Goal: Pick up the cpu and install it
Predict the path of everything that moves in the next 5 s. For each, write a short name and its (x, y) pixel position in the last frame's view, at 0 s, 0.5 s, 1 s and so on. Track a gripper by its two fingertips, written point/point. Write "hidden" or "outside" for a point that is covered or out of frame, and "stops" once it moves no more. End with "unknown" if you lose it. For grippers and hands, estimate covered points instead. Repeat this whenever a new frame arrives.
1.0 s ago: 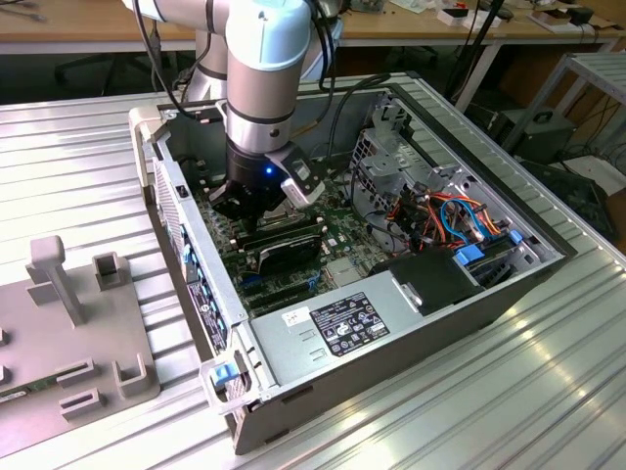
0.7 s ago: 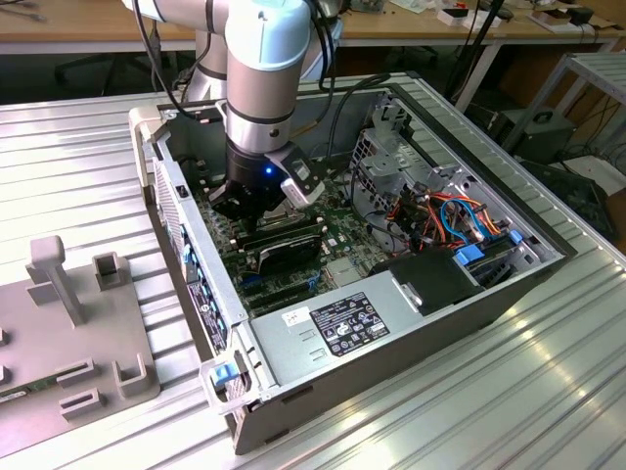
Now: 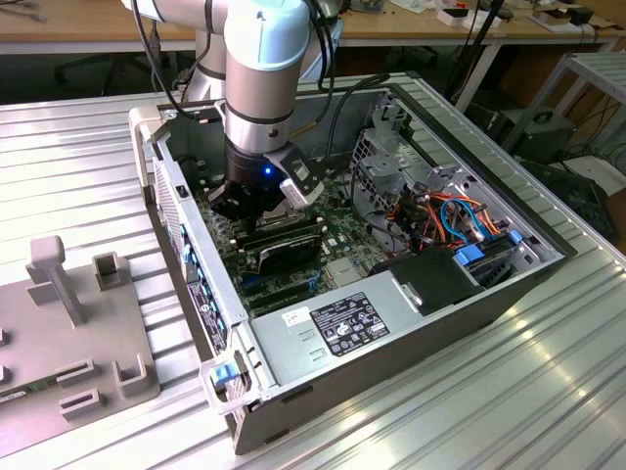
gripper: (251, 228)/(250, 228) (251, 228)/(250, 228) (251, 228)/(250, 229) (251, 229)/(250, 229) (251, 227)/(250, 227) (251, 223)/(251, 224) (252, 222)/(251, 223) (254, 222)/(254, 222) (259, 220)/(259, 220) (266, 218)/(265, 219) (273, 216)/(273, 217)

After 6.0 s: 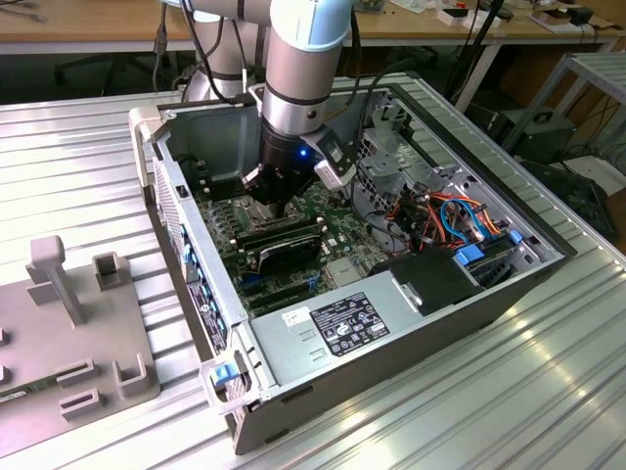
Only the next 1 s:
gripper: (278, 213)/(278, 213) (277, 207)/(276, 207) (276, 200)/(275, 200)

